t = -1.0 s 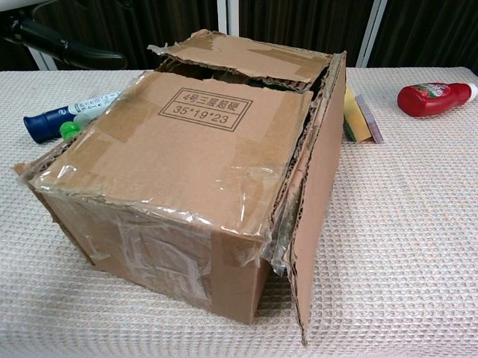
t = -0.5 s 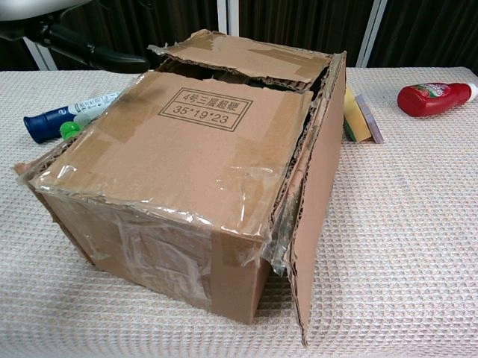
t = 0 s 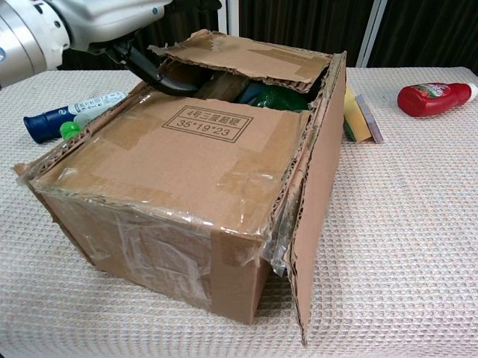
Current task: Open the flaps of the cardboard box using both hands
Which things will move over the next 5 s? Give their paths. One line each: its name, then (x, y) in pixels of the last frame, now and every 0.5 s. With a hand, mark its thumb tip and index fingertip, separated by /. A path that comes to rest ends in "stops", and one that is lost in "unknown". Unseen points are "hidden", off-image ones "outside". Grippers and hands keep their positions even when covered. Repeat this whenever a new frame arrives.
brown cardboard box: (200, 168) (200, 168) (211, 158) (220, 149) (220, 150) (218, 155) stops
left robot hand: (196, 90)/(220, 5) (207, 101)/(244, 5) (238, 45)/(273, 0) outside outside (305, 2)/(321, 0) outside outside outside outside outside
right robot hand: outside outside outside outside outside outside outside outside outside (357, 66)/(332, 0) (292, 85)/(265, 0)

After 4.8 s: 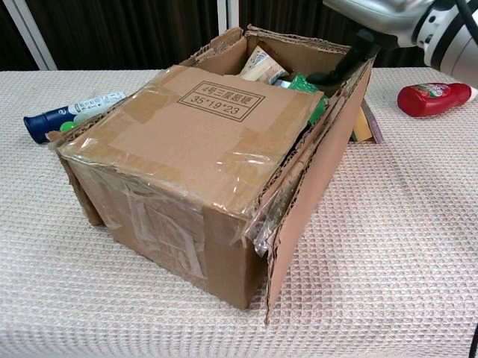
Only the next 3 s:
brown cardboard box: (218, 155) (218, 155) (215, 152) (211, 148) (207, 148) (203, 149) (199, 170)
right robot hand: (308, 78)/(280, 0) (269, 95)/(243, 0) (265, 69)/(239, 0) (265, 48)/(235, 0) (218, 81)/(195, 0) (170, 120)/(151, 0) (153, 146)/(136, 0)

